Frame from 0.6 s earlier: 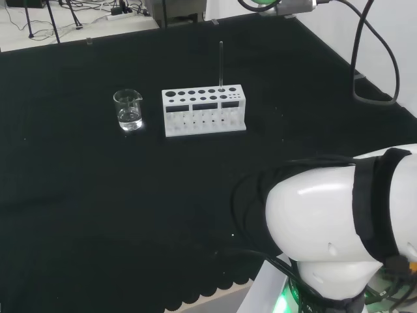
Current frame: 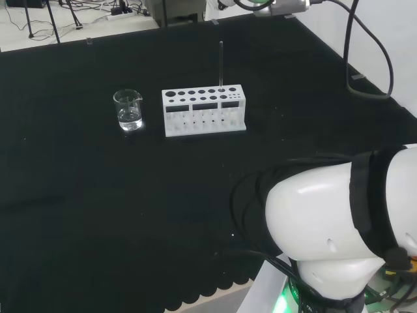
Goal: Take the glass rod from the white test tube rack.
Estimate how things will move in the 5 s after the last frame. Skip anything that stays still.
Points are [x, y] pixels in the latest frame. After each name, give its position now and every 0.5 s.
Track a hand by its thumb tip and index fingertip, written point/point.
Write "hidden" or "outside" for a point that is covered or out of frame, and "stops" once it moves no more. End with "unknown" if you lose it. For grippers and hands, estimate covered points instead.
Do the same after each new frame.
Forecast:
white robot hand: [216, 6]/[210, 1] [216, 4]/[210, 1] [217, 2]/[210, 0] [219, 1]/[212, 0] [217, 4]/[211, 1] [214, 7]/[208, 3] [214, 21]/[207, 14] [212, 28]/[207, 16] [214, 39]/[211, 25] [215, 50]/[215, 34] [217, 56]/[218, 40]

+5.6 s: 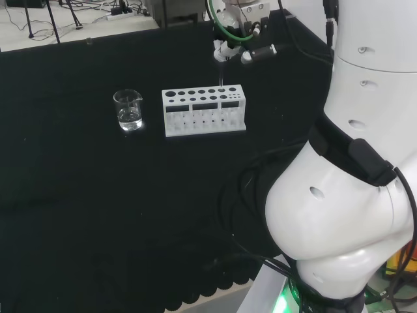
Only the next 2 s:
clear glass rod: [222, 82] [221, 80] [218, 67] [214, 50] [212, 39]
white robot hand: [219, 55]/[218, 44] [218, 52]/[216, 41] [215, 38]/[211, 28] [210, 21]/[207, 11] [208, 10]/[205, 2]

